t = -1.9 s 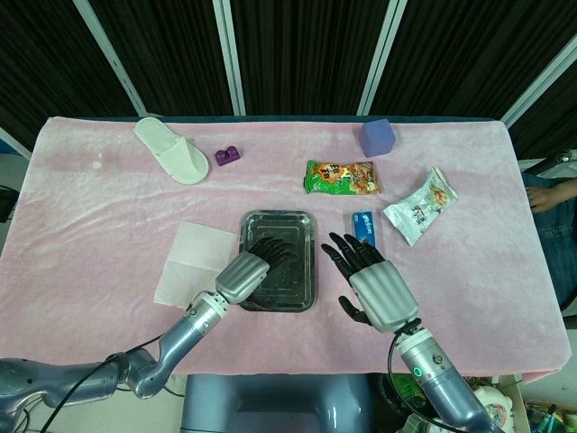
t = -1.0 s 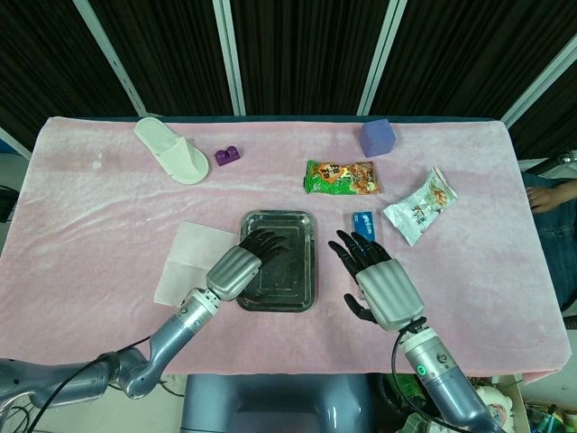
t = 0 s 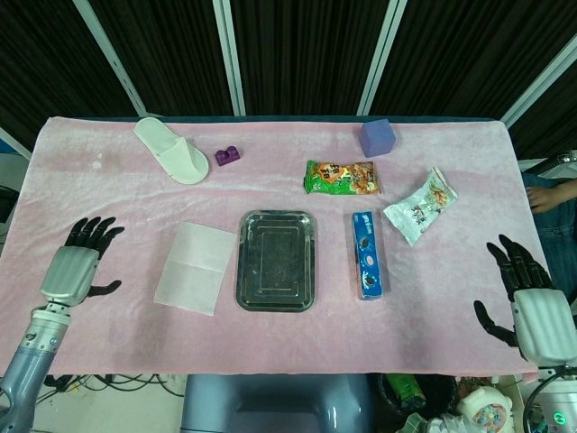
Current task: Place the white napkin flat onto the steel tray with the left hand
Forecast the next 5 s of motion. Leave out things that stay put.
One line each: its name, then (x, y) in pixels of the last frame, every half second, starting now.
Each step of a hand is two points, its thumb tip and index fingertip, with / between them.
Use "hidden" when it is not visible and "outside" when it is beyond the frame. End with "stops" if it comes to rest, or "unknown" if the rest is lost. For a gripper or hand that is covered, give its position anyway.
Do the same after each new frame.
white napkin: (197, 268) (197, 268) (197, 268) (197, 268) (197, 268) (197, 265) (198, 260) (205, 249) (211, 239) (229, 239) (253, 247)
left robot hand: (121, 281)/(124, 228) (115, 294)/(116, 245) (155, 308)/(165, 266) (171, 311)/(183, 277) (178, 310)/(187, 287) (180, 305)/(184, 295) (179, 296)/(181, 293) (188, 275)/(191, 272) (201, 253)/(203, 251) (218, 251)/(221, 249) (239, 265)/(242, 264)
right robot hand: (476, 301)/(488, 243) (490, 324)/(502, 272) (483, 328)/(495, 279) (481, 326)/(494, 276) (481, 326)/(496, 276) (482, 326)/(496, 276) (482, 327)/(497, 277) (482, 328)/(497, 278) stops

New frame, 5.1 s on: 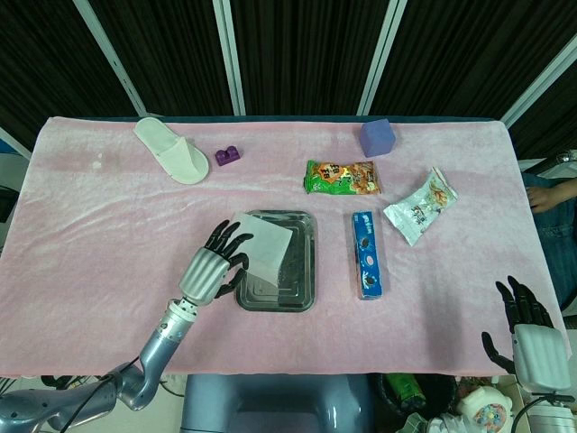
white napkin: (257, 249) (271, 249) (280, 255) (279, 257) (279, 253) stops
left robot hand: (243, 269)/(246, 268) (254, 279)/(257, 277) (266, 286)/(269, 284) (264, 288)/(266, 286) (266, 282)/(268, 280) (274, 284)/(275, 279) (279, 290)/(281, 283) (284, 290)/(289, 273) (262, 280)/(282, 245) (261, 261)/(280, 231) (263, 267)/(280, 241)

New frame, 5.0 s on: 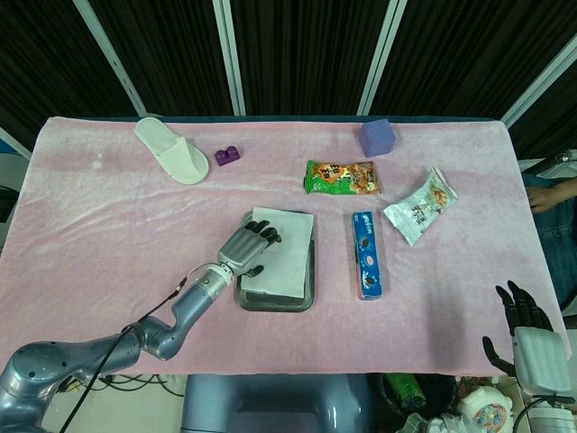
left robot hand: (263, 267)/(280, 241) (264, 270)/(281, 244) (270, 272)/(283, 248) (274, 278)/(286, 251) (274, 280)/(285, 252) (274, 282)/(286, 255) (273, 282)/(287, 256) (269, 281)/(284, 255) (266, 282)/(282, 256) (261, 281)/(277, 255) (263, 280)/(279, 254)

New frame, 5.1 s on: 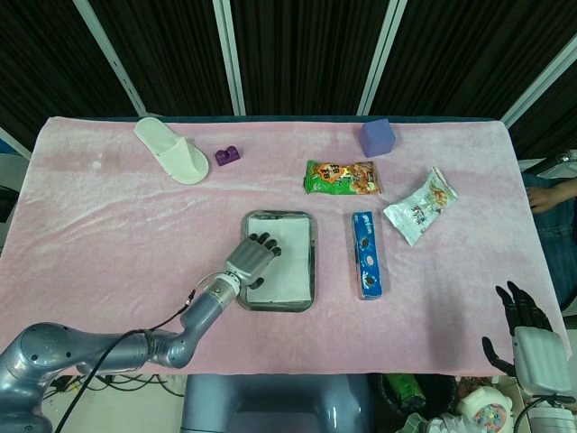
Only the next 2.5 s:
left robot hand: (263, 280)/(279, 254) (263, 280)/(281, 255) (264, 278)/(282, 254) (258, 268)/(276, 241) (197, 254)/(210, 220) (89, 266)/(87, 225)

